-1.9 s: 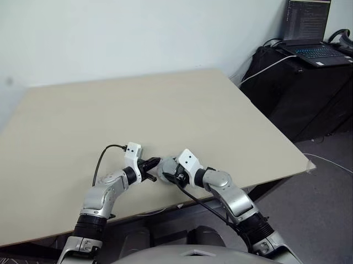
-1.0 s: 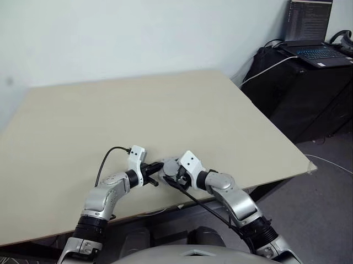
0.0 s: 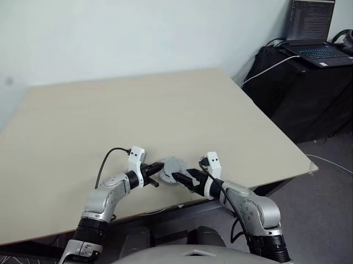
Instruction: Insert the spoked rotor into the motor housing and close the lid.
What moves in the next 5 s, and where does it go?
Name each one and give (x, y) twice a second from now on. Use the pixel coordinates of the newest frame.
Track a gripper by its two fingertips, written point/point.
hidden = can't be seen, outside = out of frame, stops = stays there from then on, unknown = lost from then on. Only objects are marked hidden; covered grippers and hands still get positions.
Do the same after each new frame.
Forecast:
round gray motor housing with lid: (173, 171) (173, 170) (170, 172) (169, 171) (169, 169) (169, 168) (171, 167) (171, 162) (166, 154) (156, 155) (152, 160)
left gripper: (162, 163)/(165, 163) (162, 163)/(165, 163) (160, 162)/(163, 163) (159, 162)/(161, 163) (158, 163)/(160, 163) (156, 162)/(158, 162) (151, 161)/(153, 160) (150, 166)/(151, 163) (148, 172)/(147, 162) (148, 168)/(145, 160) (148, 167)/(146, 158)
right gripper: (172, 174)/(186, 170) (174, 169)/(178, 170) (170, 172)/(176, 177) (170, 169)/(176, 176) (171, 169)/(176, 175) (172, 168)/(177, 174) (174, 166)/(179, 173) (175, 161)/(180, 169) (171, 153)/(177, 163) (162, 154)/(167, 166) (158, 159)/(163, 171)

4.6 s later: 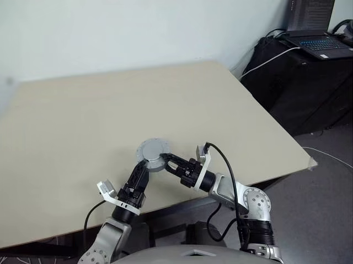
round gray motor housing with lid: (153, 155) (152, 161) (148, 164) (139, 158) (129, 153) (120, 145) (110, 134) (108, 139) (105, 145) stops
left gripper: (148, 167)/(145, 160) (147, 166)/(146, 158) (144, 164)/(144, 157) (136, 160)/(136, 153) (127, 156)/(127, 149) (119, 147)/(118, 141) (109, 135)/(108, 129) (105, 143)/(106, 135) (101, 153)/(104, 143) (103, 174)/(122, 163) (105, 162)/(131, 162)
right gripper: (159, 155)/(164, 167) (158, 160)/(163, 172) (156, 164)/(162, 174) (157, 164)/(165, 168) (158, 164)/(169, 162) (165, 163)/(179, 155) (175, 162)/(192, 147) (176, 164)/(193, 150) (175, 165)/(192, 152) (179, 161)/(198, 152) (197, 162)/(218, 155)

